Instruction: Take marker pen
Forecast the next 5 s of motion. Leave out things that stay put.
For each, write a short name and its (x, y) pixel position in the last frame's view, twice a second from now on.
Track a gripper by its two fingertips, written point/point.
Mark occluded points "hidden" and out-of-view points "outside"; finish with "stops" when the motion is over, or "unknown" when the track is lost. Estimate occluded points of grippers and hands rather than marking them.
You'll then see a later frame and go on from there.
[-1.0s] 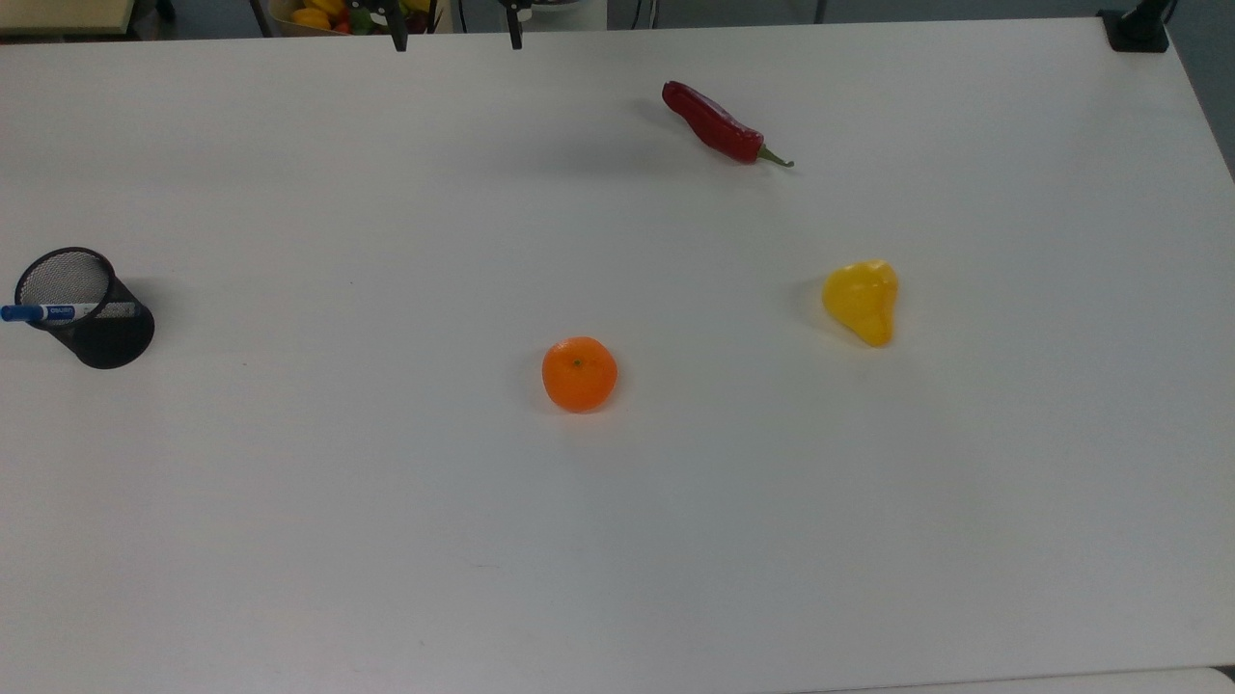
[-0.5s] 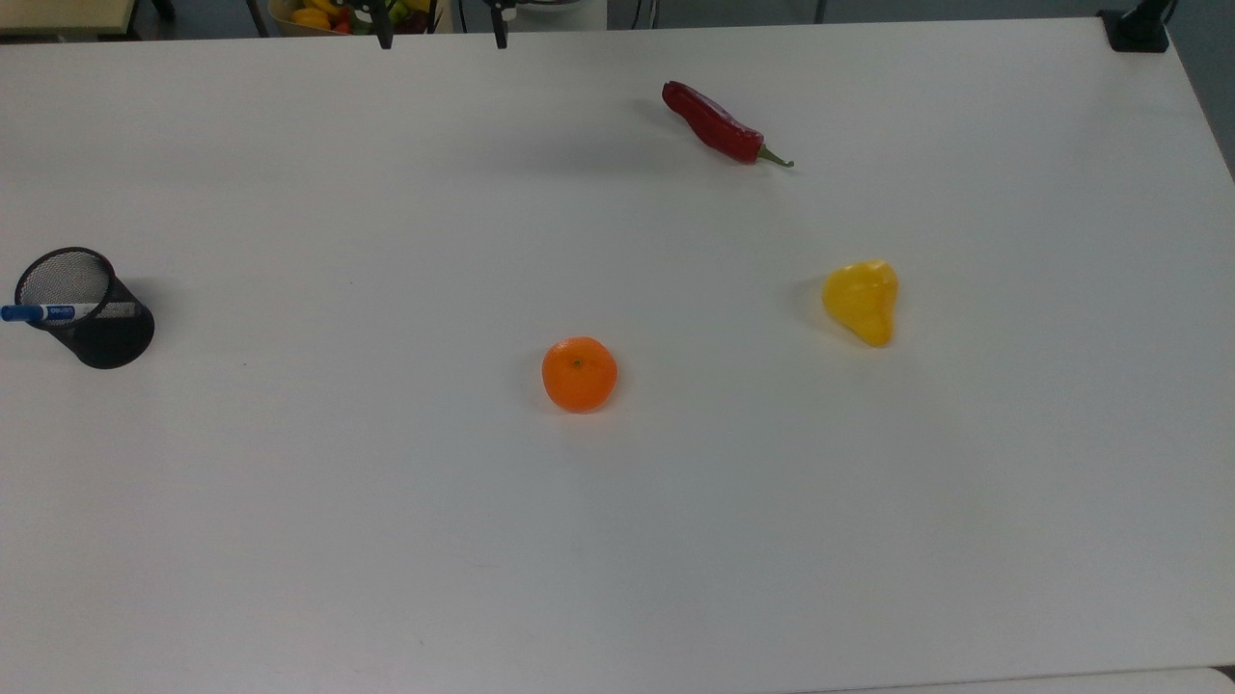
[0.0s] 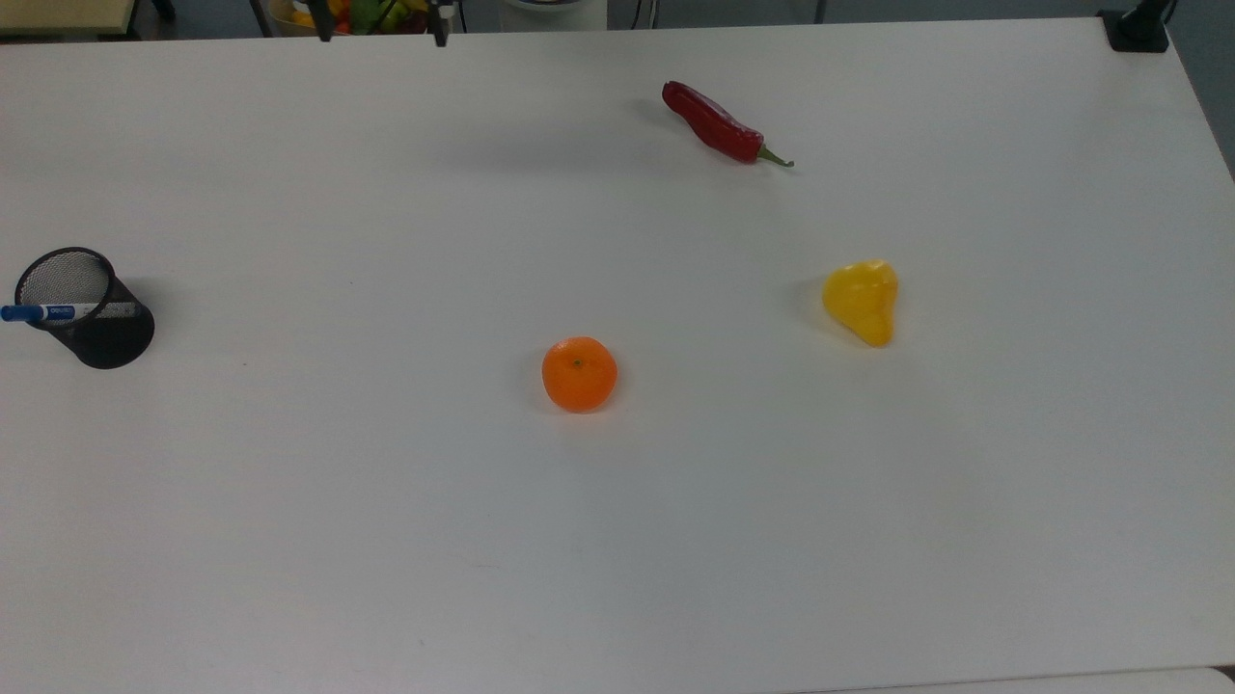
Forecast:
blue and white marker pen: (70, 310) (70, 310) (70, 310) (70, 310) (70, 310) (70, 310) (70, 310) (70, 310) (70, 309) (37, 280) (37, 184)
gripper: (329, 38)/(433, 43) (182, 46)/(284, 68) outside/(83, 148) outside/(19, 220) outside/(15, 298) outside/(22, 345) outside/(17, 355) outside/(19, 355) (12, 326)/(25, 336) outside outside

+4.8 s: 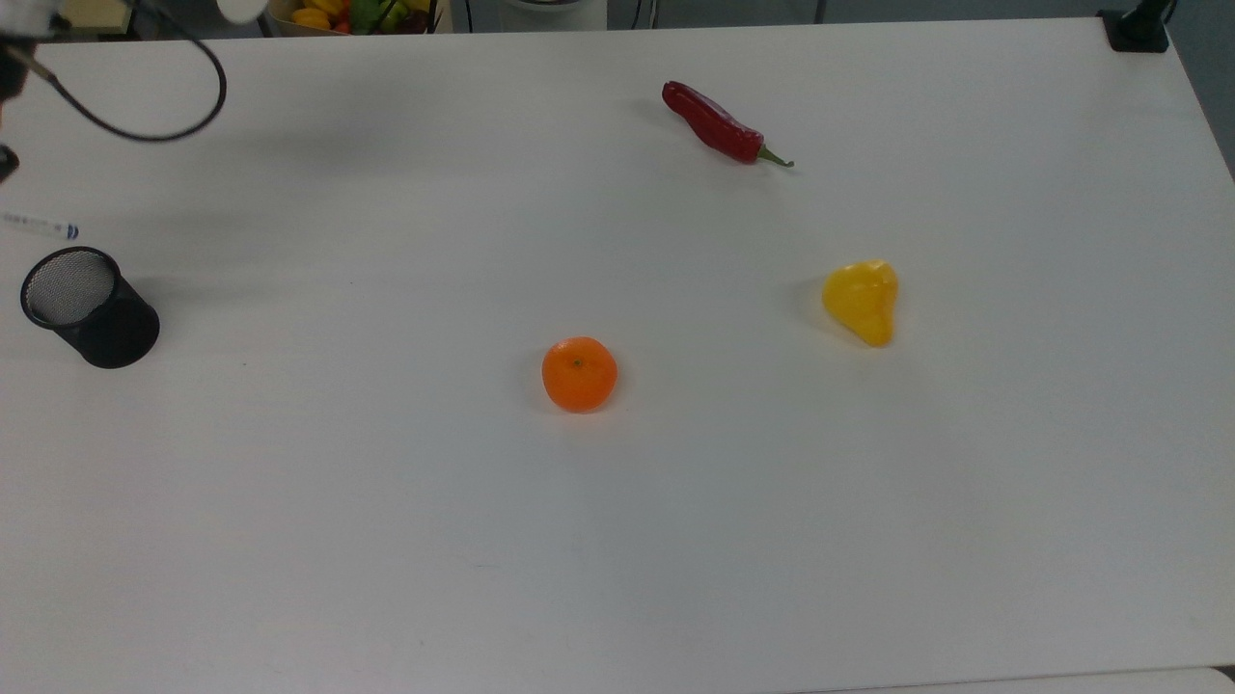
blue and white marker pen: (2, 220) (96, 124) (318, 111) (521, 110) (609, 155) (627, 184) (629, 200) (630, 206) stops
gripper: outside (23, 135)/(38, 144) (307, 103)/(326, 108) (537, 155)/(556, 156) (611, 209)/(628, 208) (629, 232)/(644, 231) (630, 252)/(646, 251) (624, 253)/(652, 251) (596, 246)/(677, 240) (516, 124)/(611, 122) (410, 1)/(510, 7)

